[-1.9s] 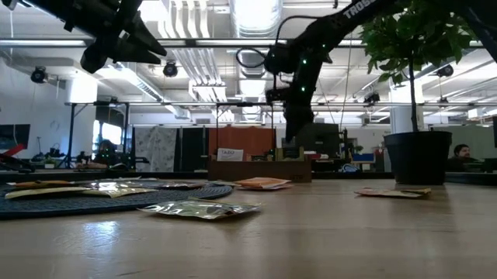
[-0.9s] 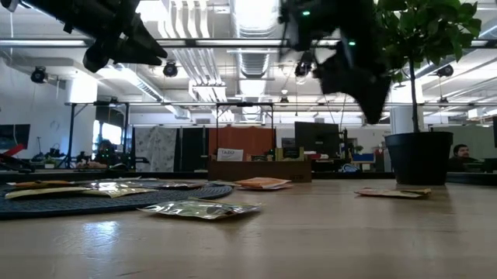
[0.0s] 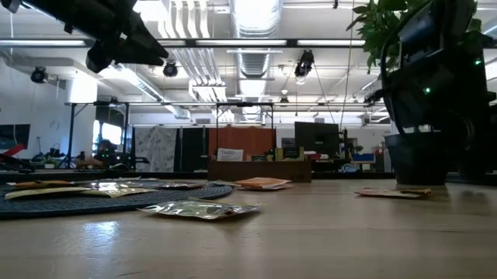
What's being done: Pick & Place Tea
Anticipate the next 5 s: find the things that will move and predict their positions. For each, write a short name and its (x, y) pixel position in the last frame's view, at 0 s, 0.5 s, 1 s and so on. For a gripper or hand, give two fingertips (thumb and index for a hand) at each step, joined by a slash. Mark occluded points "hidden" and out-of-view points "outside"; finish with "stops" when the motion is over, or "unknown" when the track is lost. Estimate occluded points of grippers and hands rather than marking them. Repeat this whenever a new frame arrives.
small potted plant: (417, 93) (412, 94) (406, 95) stops
green and yellow tea packet: (200, 208) (200, 208) (200, 208) (200, 208) (200, 208) (200, 208) (200, 208) (213, 211) (216, 210) (222, 209) (226, 209)
robot's left gripper: (164, 61)/(169, 55) (164, 64)/(169, 58) (164, 64)/(169, 58) (164, 65)/(169, 59) (161, 84)/(165, 77) (166, 121)/(165, 110) (169, 186)/(168, 178) (194, 152)/(195, 141) (187, 205)/(186, 199) (185, 219)/(185, 215) (188, 218)/(188, 213)
robot's right gripper: (471, 180)/(479, 178) (433, 173)/(439, 171) (422, 173)/(427, 171) (426, 188)/(429, 186) (325, 154)/(333, 158) (310, 137)/(318, 158) (315, 194)/(320, 214) (276, 177)/(290, 198) (262, 172)/(282, 195) (271, 188)/(298, 206) (217, 173)/(248, 201)

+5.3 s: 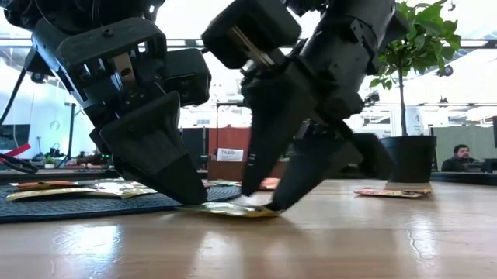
green and yellow tea packet: (229, 209) (249, 193) (257, 203) (263, 207) (265, 207) (273, 177) (287, 127) (274, 86) (269, 77) (262, 68) (262, 65)
robot's left gripper: (191, 216)/(192, 211) (196, 208)/(197, 201) (218, 204)/(220, 197) (225, 212)/(229, 205) (226, 211)/(230, 204) (230, 192)/(234, 183) (240, 83)/(245, 69) (250, 45)/(254, 28) (250, 83)/(255, 70) (258, 90)/(263, 77) (260, 88)/(263, 79)
robot's right gripper: (255, 202)/(279, 218) (266, 162)/(289, 178) (292, 173)/(320, 186) (289, 195)/(320, 214) (301, 208)/(319, 220) (314, 208)/(314, 208) (308, 108)/(308, 108) (291, 52)/(291, 52) (290, 53)/(290, 53) (277, 41)/(277, 41) (282, 42)/(282, 42)

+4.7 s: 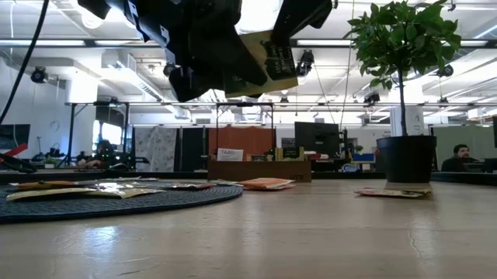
green and yellow tea packet: (259, 64) (264, 66) (264, 68) (266, 43) (274, 0) (275, 0) (276, 0) (278, 0) (287, 0) (295, 12) (293, 31)
robot's left gripper: (258, 90)/(262, 80) (262, 82)/(264, 76) (262, 82)/(262, 81) (271, 60)/(272, 59) outside outside outside outside (287, 12)/outside (268, 21)/(269, 2) (279, 26)/(279, 7)
robot's right gripper: (277, 41)/(277, 41) (281, 42)/(281, 42) (279, 41)/(279, 44) outside/(296, 11) outside outside outside outside outside (313, 8)/(313, 8) (312, 27)/(312, 27)

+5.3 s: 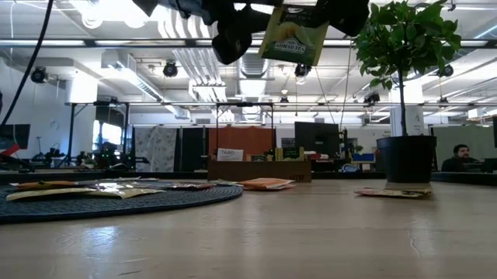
green and yellow tea packet: (294, 35) (288, 36) (287, 48) (287, 60) (294, 95) (298, 131) (291, 143) (288, 150) (291, 154) (291, 157) (291, 161)
human hand: outside outside outside outside outside outside outside outside (71, 90)/(16, 120) (100, 130)/(30, 168) outside
robot's left gripper: (281, 23)/(280, 4) (292, 28)/(291, 9) (286, 29)/(285, 19) (286, 46)/(286, 46) (293, 82)/(293, 82) (298, 126)/(298, 126) (287, 135)/(287, 135) (285, 141)/(285, 141) (289, 147)/(289, 147) (290, 149)/(290, 149) (287, 148)/(289, 144)
robot's right gripper: (313, 26)/(313, 26) (308, 26)/(308, 26) (304, 33)/(304, 33) (317, 43)/(318, 47) outside/(376, 9) (380, 14)/(384, 23) (383, 23)/(388, 30) (374, 33)/(379, 38) (372, 37)/(377, 42) (371, 40)/(377, 44) (369, 42)/(375, 47)

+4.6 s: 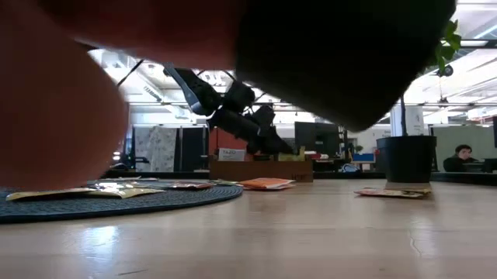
red and yellow tea packet: (393, 192) (393, 192) (393, 192) (393, 192) (396, 192) (400, 192) (404, 192) (424, 194) (426, 184) (399, 154) (306, 116)
robot's left gripper: (289, 150)/(290, 149) (286, 140)/(289, 137) (291, 102)/(291, 95) (341, 134)/(341, 128) (365, 183)/(367, 180) (364, 198)/(368, 194) (372, 194)/(377, 188) (390, 193)/(396, 186) (394, 166)/(400, 158) (325, 63)/(330, 52) (228, 66)/(235, 56)
robot's right gripper: (370, 41)/(376, 45) (370, 43)/(376, 47) (406, 67)/(413, 71) outside (475, 154)/(488, 158) (448, 175)/(460, 181) (434, 183)/(457, 197) (426, 186)/(446, 199) (443, 194)/(445, 195) (413, 124)/(413, 124) (303, 97)/(303, 97)

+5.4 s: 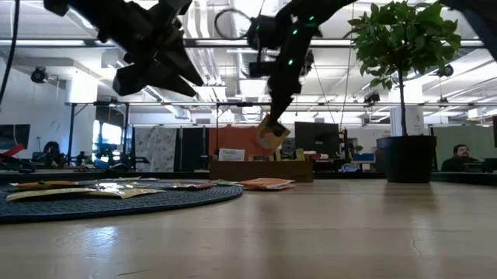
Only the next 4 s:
red and yellow tea packet: (270, 135) (265, 144) (266, 152) (264, 159) (258, 162) hidden hidden hidden hidden
robot's left gripper: (195, 92)/(202, 84) (190, 92)/(197, 84) (189, 94)/(197, 87) (189, 95)/(196, 87) (189, 95)/(196, 88) (187, 98)/(194, 91) (143, 136)/(149, 132) (213, 118)/(215, 110) (248, 162)/(253, 156)
robot's right gripper: (271, 123)/(271, 123) (264, 132)/(264, 132) (267, 143)/(267, 143) (258, 151)/(258, 151) (253, 150)/(253, 149) (254, 136)/(254, 132) (262, 108)/(263, 114) (286, 133)/(289, 140) (294, 161)/(302, 167)

